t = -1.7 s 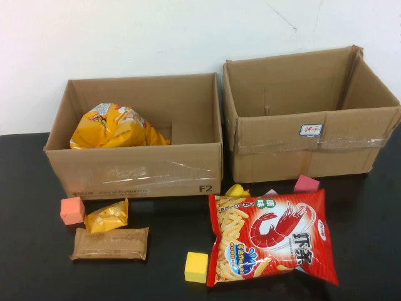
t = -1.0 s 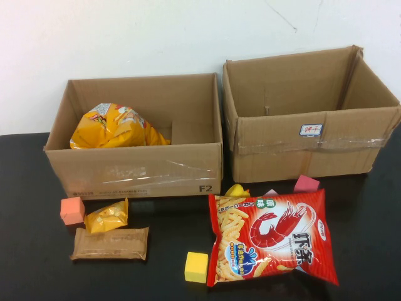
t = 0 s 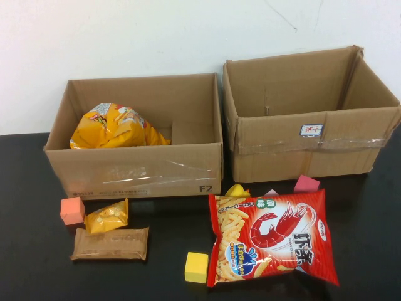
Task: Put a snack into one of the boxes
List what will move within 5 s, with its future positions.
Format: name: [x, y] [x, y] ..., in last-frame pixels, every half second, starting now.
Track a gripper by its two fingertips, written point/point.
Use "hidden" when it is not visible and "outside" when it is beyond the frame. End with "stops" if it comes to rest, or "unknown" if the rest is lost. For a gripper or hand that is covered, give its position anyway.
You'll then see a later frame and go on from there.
small yellow snack packet: [107, 217] [107, 217] [107, 217] [107, 217] [107, 217] [107, 217] [108, 217] [116, 220] [117, 221] [117, 222] [121, 225]
brown wrapped snack bar: [110, 244] [110, 244] [110, 244] [110, 244] [110, 244] [110, 244] [111, 244] [114, 253] [115, 256] [115, 257] [116, 260]
robot's left gripper: outside outside outside outside [11, 183]/[11, 183] [75, 169]/[109, 170] [102, 179]/[129, 181] [115, 182]/[116, 182] [109, 173]/[115, 173] [101, 181]/[133, 184] [110, 187]/[124, 188]

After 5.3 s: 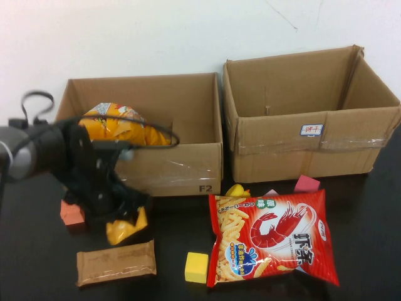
small yellow snack packet: [127, 226] [241, 93] [274, 97] hidden hidden hidden hidden hidden hidden hidden hidden
brown wrapped snack bar: [117, 263] [117, 263] [117, 263] [117, 263] [117, 263] [117, 263] [116, 263] [113, 262] [105, 259] [102, 264] [122, 268]
robot's left gripper: [118, 184]/[132, 184] [224, 55]/[236, 54] [253, 25]/[279, 34] [206, 81]/[207, 82] [143, 193]/[143, 193] [134, 213]/[150, 234] [128, 229]/[144, 254] [129, 226]/[131, 229] [119, 222]/[134, 237] [121, 225]/[124, 229] [128, 225]/[129, 226]

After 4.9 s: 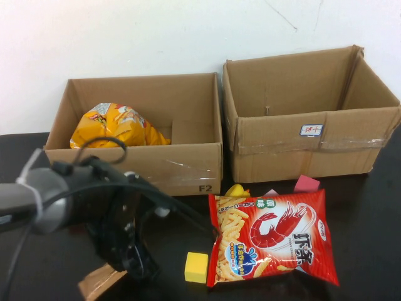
brown wrapped snack bar: [117, 271] [155, 253] [176, 243] [176, 244] [177, 238] [232, 113] hidden hidden hidden hidden hidden
robot's left gripper: [125, 229]/[127, 230] [153, 178]/[154, 178] [158, 182]/[179, 193] [159, 216]/[180, 228] [155, 219]/[175, 231] [218, 67]/[243, 74] [246, 43]/[280, 53] [189, 43]/[190, 43] outside outside outside
robot's right gripper: outside outside outside outside outside outside outside outside outside [360, 219]/[388, 221] [327, 218]/[353, 217]

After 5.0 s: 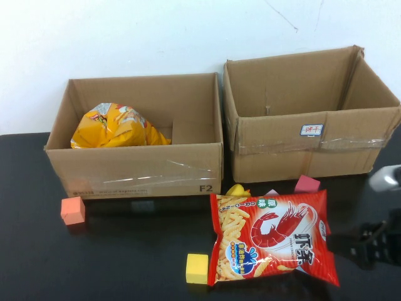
red shrimp cracker bag: [272, 237] [272, 237] [251, 236] [243, 236] [244, 236] [244, 236] [236, 223] [218, 235] [176, 154] [152, 82] [171, 103]
yellow cube: [197, 269] [197, 269] [186, 266] [181, 265] [182, 265] [182, 265] [181, 263] [174, 265] stops
light pink cube: [271, 203] [271, 203] [265, 201] [262, 201] [263, 201] [263, 201] [259, 191] stops
yellow rubber duck: [237, 194] [237, 194] [237, 194] [237, 194] [237, 194] [237, 194] [234, 187] stops
robot's right gripper: [329, 218]/[355, 217] [312, 205]/[336, 207] [293, 217]/[306, 221] [302, 217]/[303, 217] [251, 219]/[273, 200] [252, 240]/[266, 207] [255, 214]/[263, 198] [242, 208]/[249, 199] [215, 151]/[223, 142] [192, 36]/[205, 32] [170, 8]/[184, 4]

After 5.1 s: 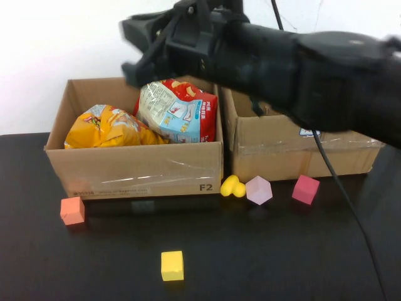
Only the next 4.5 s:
robot's right gripper: [154, 4]/[158, 3] [214, 232]/[214, 232] [341, 226]/[342, 226] [391, 214]/[391, 214] [390, 232]/[390, 232] [391, 232]/[391, 232] [391, 232]/[391, 232] [392, 233]/[392, 233] [391, 234]/[391, 234] outside

